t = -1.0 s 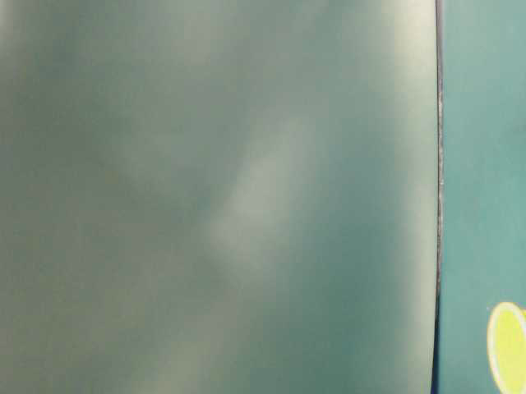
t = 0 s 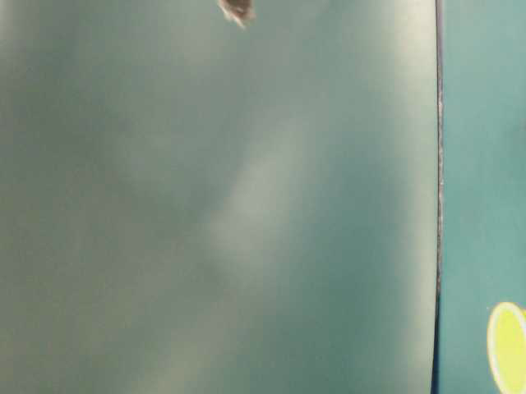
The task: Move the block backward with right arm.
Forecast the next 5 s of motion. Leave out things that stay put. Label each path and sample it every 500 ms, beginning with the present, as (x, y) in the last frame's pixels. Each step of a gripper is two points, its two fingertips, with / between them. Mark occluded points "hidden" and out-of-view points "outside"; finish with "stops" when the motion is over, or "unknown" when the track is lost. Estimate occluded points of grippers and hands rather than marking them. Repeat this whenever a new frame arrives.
orange block: hidden hidden hidden hidden hidden (413, 90) (323, 122) (305, 123) (291, 130) (289, 116) (293, 116)
black robot gripper: (251, 18)/(244, 24) (369, 62)/(364, 73) (499, 85)/(475, 97) (524, 98)/(524, 103) (524, 98)/(524, 100) (423, 98)/(413, 100) (330, 129)/(325, 131) (309, 131)/(305, 125) (296, 139)/(290, 126) (294, 126)/(288, 111) (298, 126)/(291, 110)

